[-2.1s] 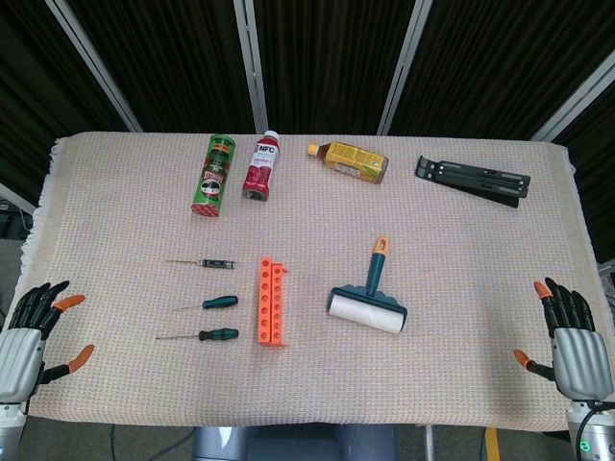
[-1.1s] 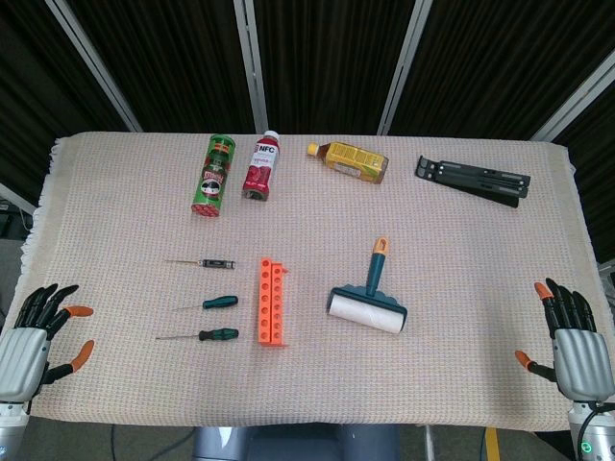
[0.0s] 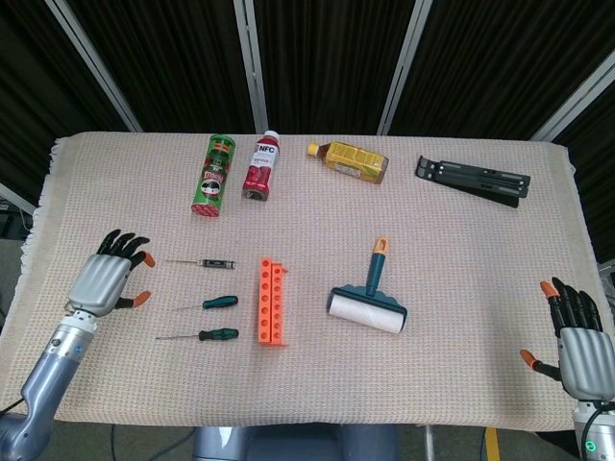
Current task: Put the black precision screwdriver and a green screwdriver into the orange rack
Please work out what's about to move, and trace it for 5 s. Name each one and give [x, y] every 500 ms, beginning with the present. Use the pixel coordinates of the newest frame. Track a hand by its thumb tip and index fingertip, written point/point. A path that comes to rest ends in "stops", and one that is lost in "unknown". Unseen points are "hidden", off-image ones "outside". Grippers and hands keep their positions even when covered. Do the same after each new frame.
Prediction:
black precision screwdriver: [209, 263] [209, 263] [209, 263] [210, 264] [211, 266] [216, 261] [234, 246] [239, 237] [253, 238] [261, 240] [262, 241]
left hand: [149, 293]/[153, 265] [185, 269]/[190, 247] [215, 268]/[218, 251] [226, 267]/[228, 254] [228, 266]/[230, 257] [233, 260]/[232, 250] [240, 242]/[237, 230] [239, 231]/[235, 217] [253, 235]/[250, 220] [262, 241]/[260, 226] [264, 242]/[262, 228]
right hand: [522, 352]/[542, 282] [526, 350]/[547, 280] [531, 349]/[554, 281] [537, 351]/[563, 283] [539, 352]/[566, 284] [539, 353]/[566, 284] [538, 353]/[566, 285] [538, 353]/[565, 284] [540, 353]/[568, 285] stops

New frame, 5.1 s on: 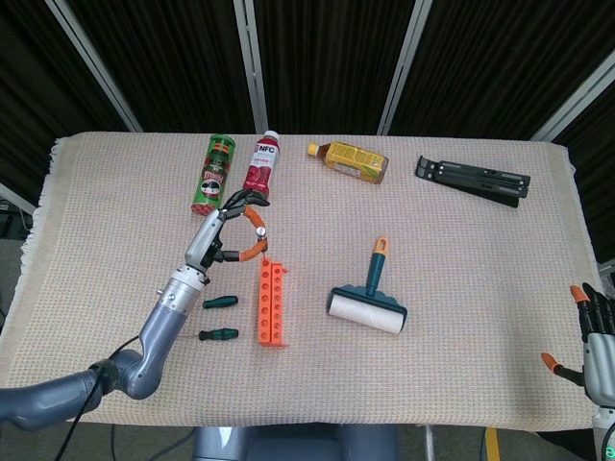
black precision screwdriver: [262, 241] [263, 249] [264, 254] stops
left hand: [264, 242]/[262, 228] [265, 251]/[263, 236] [265, 257]/[263, 242] [264, 258]/[261, 244] [264, 258]/[260, 244] [264, 257]/[261, 242] [265, 257]/[262, 243] [266, 259]/[262, 246] [266, 261]/[261, 223] [247, 254]/[251, 227] [203, 266]/[211, 262]

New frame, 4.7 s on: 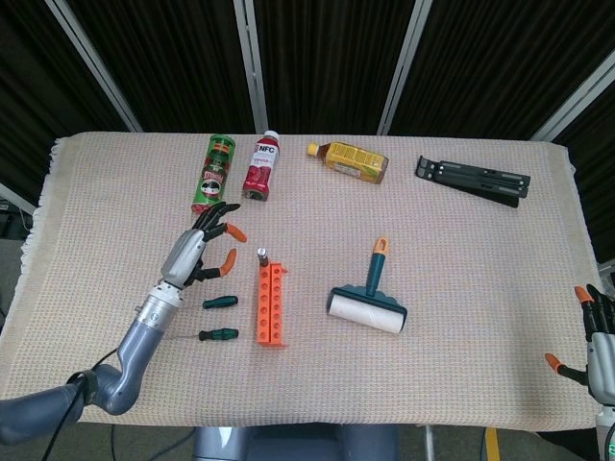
green-handled screwdriver: [214, 303] [214, 303] [214, 303] [214, 303] [215, 303] [215, 303] [217, 303] [223, 293] [226, 285] [239, 296] [253, 303]
left hand: [234, 250]/[245, 240] [183, 277]/[188, 277] [200, 313]/[202, 292] [218, 306]/[220, 289] [225, 310]/[226, 295] [228, 308]/[229, 294] [231, 307]/[231, 293] [234, 294]/[233, 281] [230, 287]/[229, 270] [239, 298]/[240, 280] [252, 306]/[254, 287]
right hand: [547, 354]/[577, 287] [540, 352]/[567, 285] [541, 354]/[569, 288] [545, 357]/[575, 290] [549, 359]/[580, 293] [550, 359]/[581, 293] [551, 360]/[583, 294] [549, 360]/[581, 294] [549, 360]/[580, 294] [552, 361]/[585, 295] [555, 362]/[589, 296]

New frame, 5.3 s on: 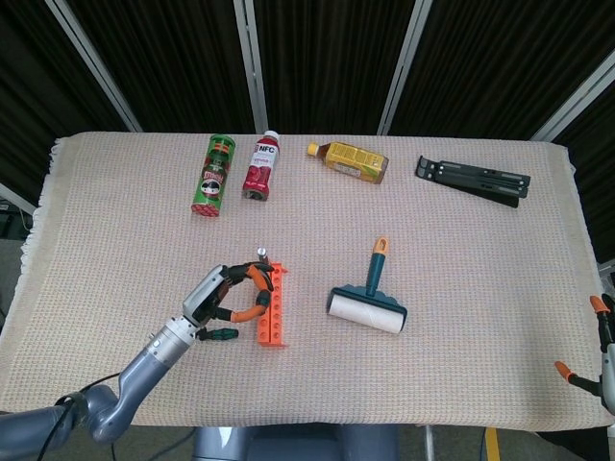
green-handled screwdriver: [262, 303] [268, 303] [272, 303] [270, 303] [268, 305] [268, 309] [269, 313] [266, 316] [262, 318] [263, 319] [270, 316]
left hand: [263, 307]/[265, 289] [270, 305]/[272, 288] [273, 305]/[275, 287] [272, 306]/[274, 289] [270, 309]/[271, 292] [269, 314]/[272, 297] [269, 319]/[273, 302] [267, 322]/[269, 306] [265, 323]/[267, 308] [268, 324]/[269, 307] [276, 320]/[277, 303]

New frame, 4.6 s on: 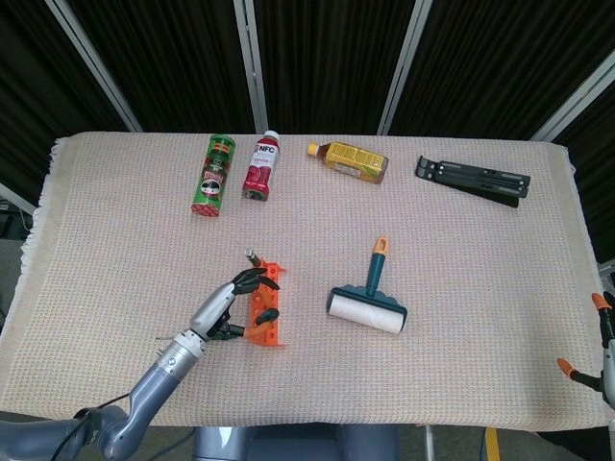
black precision screwdriver: [254, 259] [260, 257] stops
green-handled screwdriver: [264, 319] [271, 315] [283, 318] [285, 314] [286, 312] [286, 313] [286, 313] [286, 313] [286, 315] [286, 318] [283, 320]
left hand: [270, 324]/[270, 306] [278, 319]/[279, 303] [291, 324]/[294, 308] [286, 319]/[296, 297] [283, 315]/[298, 284] [277, 308]/[299, 290] [278, 298]/[307, 295] [295, 294]/[324, 298] [306, 299]/[333, 309] [307, 300]/[333, 315] [300, 297]/[323, 314]
right hand: [559, 360]/[593, 294] [559, 360]/[594, 294] [561, 360]/[596, 295] [561, 361]/[595, 295] [561, 361]/[595, 296] [561, 361]/[596, 296] [561, 362]/[597, 297] [563, 364]/[600, 299] stops

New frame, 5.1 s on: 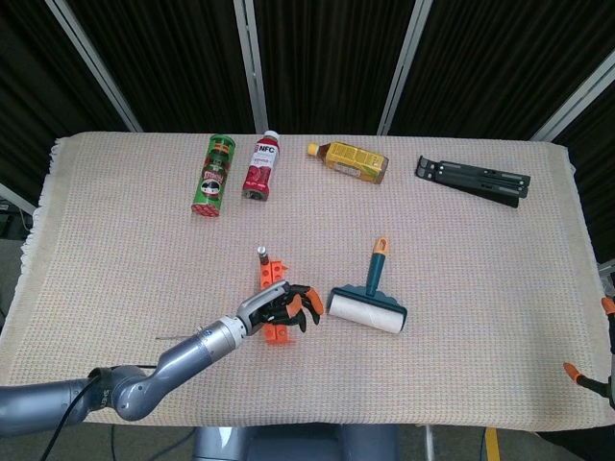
green-handled screwdriver: [283, 320] [279, 319] [277, 318] [275, 319] [271, 322] [265, 332] [261, 336] stops
left hand: [298, 296]/[321, 313] [293, 294]/[316, 312] [290, 292]/[313, 311] [284, 293]/[307, 312] [277, 293]/[301, 309] [267, 287]/[297, 295] [267, 330]/[293, 288] [257, 369]/[282, 296] [247, 367]/[274, 305] [257, 363]/[282, 307] [273, 355]/[297, 308]

